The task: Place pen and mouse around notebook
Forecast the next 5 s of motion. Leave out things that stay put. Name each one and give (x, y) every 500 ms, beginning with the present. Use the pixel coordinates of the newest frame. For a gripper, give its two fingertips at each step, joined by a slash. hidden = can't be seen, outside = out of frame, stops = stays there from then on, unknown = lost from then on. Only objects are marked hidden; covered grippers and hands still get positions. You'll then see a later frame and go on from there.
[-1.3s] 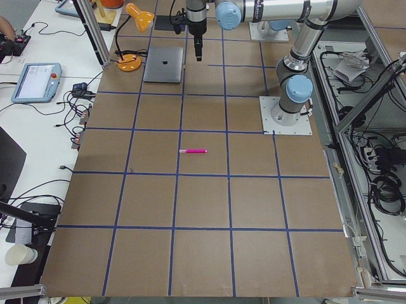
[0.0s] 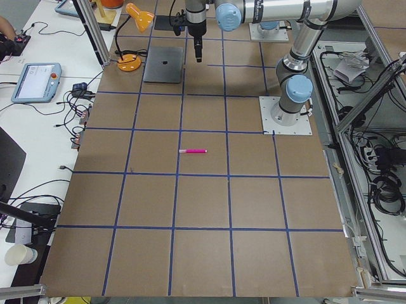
pink pen: (193, 151) (193, 151) (193, 151) (193, 151) (193, 151) (193, 151) (193, 152) (193, 152) (192, 150) (187, 141) (185, 114)
white computer mouse: (201, 7) hidden (201, 7) (201, 7) (201, 7) (201, 7) (195, 5) (185, 2) (175, 7) (171, 19) (171, 21)
robot's left gripper: (199, 62)/(199, 49) (197, 78)/(195, 64) (194, 113)/(193, 98) (193, 141)/(194, 125) (192, 152)/(192, 137) (189, 159)/(189, 144) (189, 158)/(189, 146) (190, 156)/(190, 148) (190, 152)/(190, 150) (184, 145)/(184, 142) (180, 119)/(178, 116)
robot's right gripper: outside outside (198, 5)/outside (202, 8)/(202, 0) (203, 10)/(204, 2) (203, 10)/(203, 3) (202, 8)/(203, 3) (191, 0)/outside (172, 13)/(173, 8) (172, 23)/(173, 18) (173, 24)/(174, 17)

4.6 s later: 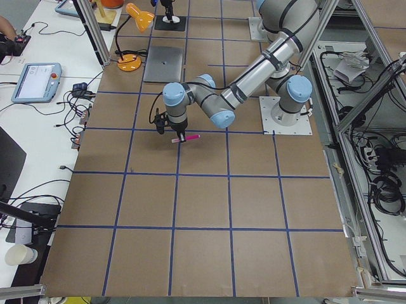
pink pen: (186, 139) (185, 109) (185, 82) (192, 69) (195, 65) stops
robot's left gripper: (183, 142)/(182, 139) (179, 113)/(178, 111) (184, 85)/(182, 84) (193, 71)/(190, 71) (198, 67)/(195, 67) (198, 66)/(195, 66) (198, 66)/(196, 65) (199, 67)/(196, 67) (199, 68)/(188, 64) (190, 69)/(181, 60) (181, 67)/(180, 56)
robot's right gripper: (173, 24)/(174, 18) (173, 23)/(174, 16) (171, 11)/(172, 3) outside outside outside stops

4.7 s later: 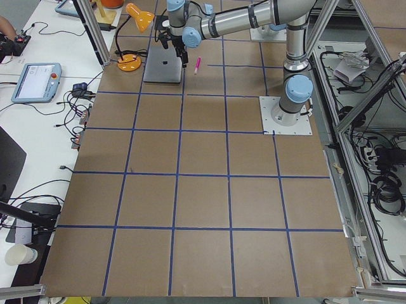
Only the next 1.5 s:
robot's left gripper: (185, 68)/(179, 58) (181, 68)/(182, 56) (188, 70)/(190, 58) (197, 65)/(199, 51)

